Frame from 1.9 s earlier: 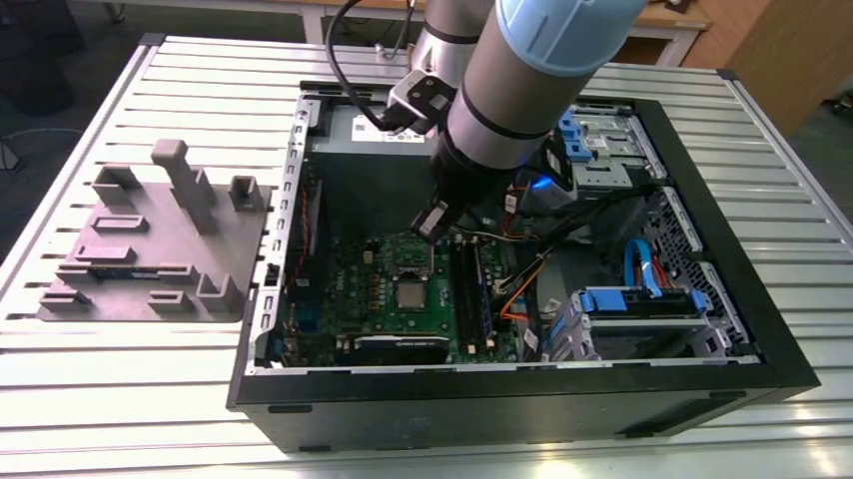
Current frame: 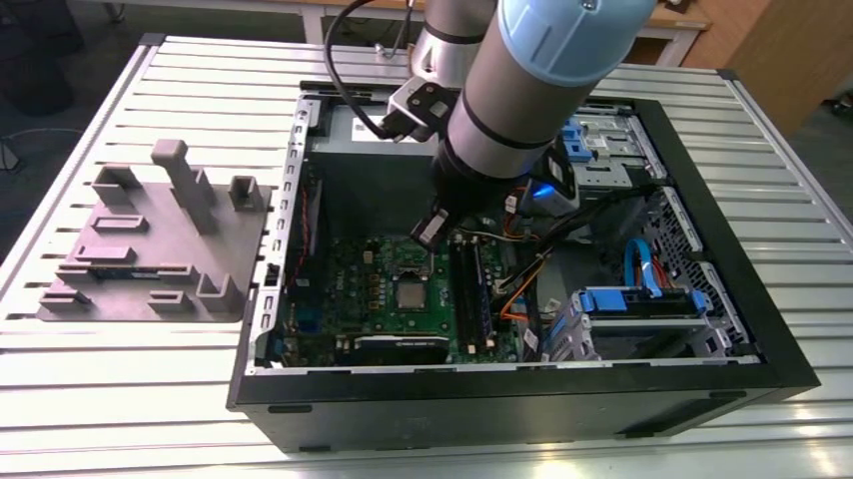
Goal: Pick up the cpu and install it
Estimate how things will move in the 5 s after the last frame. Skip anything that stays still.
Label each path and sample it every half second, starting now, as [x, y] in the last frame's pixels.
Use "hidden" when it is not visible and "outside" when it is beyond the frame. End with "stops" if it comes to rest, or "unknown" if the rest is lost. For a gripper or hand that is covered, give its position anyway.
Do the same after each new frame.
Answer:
metal CPU socket load plate: [411, 261] [411, 262] [411, 263] [411, 264] [411, 265] [411, 266] [411, 267] [411, 269] [411, 274] [411, 281] [411, 288]

